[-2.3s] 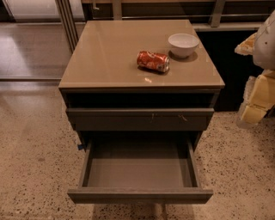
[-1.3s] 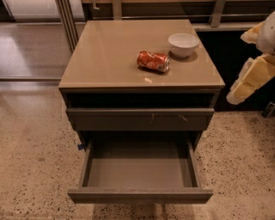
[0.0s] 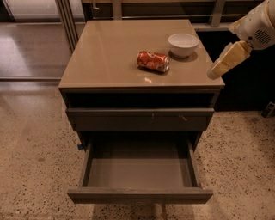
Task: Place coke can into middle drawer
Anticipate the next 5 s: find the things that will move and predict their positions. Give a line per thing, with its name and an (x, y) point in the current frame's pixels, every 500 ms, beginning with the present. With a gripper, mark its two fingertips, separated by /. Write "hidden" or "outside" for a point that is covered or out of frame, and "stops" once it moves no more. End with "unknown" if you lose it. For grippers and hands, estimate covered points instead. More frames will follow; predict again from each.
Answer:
robot gripper with yellow fingers: (211, 76)/(229, 28) (200, 77)/(217, 33) (189, 78)/(205, 37) (179, 77)/(193, 38) (175, 76)/(189, 37) (168, 75)/(181, 40) (160, 74)/(173, 41) (153, 72)/(166, 42) (150, 72)/(163, 43) (148, 74)/(161, 46) (146, 75)/(158, 49)

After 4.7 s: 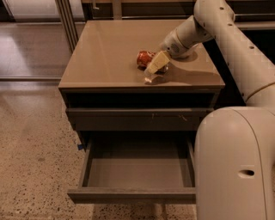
red coke can: (153, 61) (153, 61) (153, 62) (152, 62) (152, 62) (152, 62) (155, 61) (158, 66) (164, 74) (164, 84) (165, 93)
robot gripper with yellow fingers: (147, 75)/(160, 46) (146, 75)/(157, 50) (145, 74)/(154, 53) (145, 72)/(154, 54) (146, 70)/(153, 54) (146, 70)/(153, 54) (149, 68)/(156, 52) (154, 73)/(160, 57) (159, 81)/(165, 65) (158, 90)/(164, 75) (158, 99)/(164, 84)

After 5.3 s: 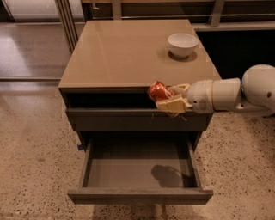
red coke can: (165, 99) (167, 110) (168, 122) (165, 131) (163, 140) (162, 150) (159, 155) (157, 160) (154, 165) stops
robot gripper with yellow fingers: (158, 106)/(164, 90) (159, 116)/(165, 102) (160, 127)/(167, 114) (158, 136)/(164, 124) (156, 145)/(163, 134) (156, 153)/(162, 144) (153, 158)/(160, 150) (151, 162)/(157, 154) (148, 167)/(155, 159) stops

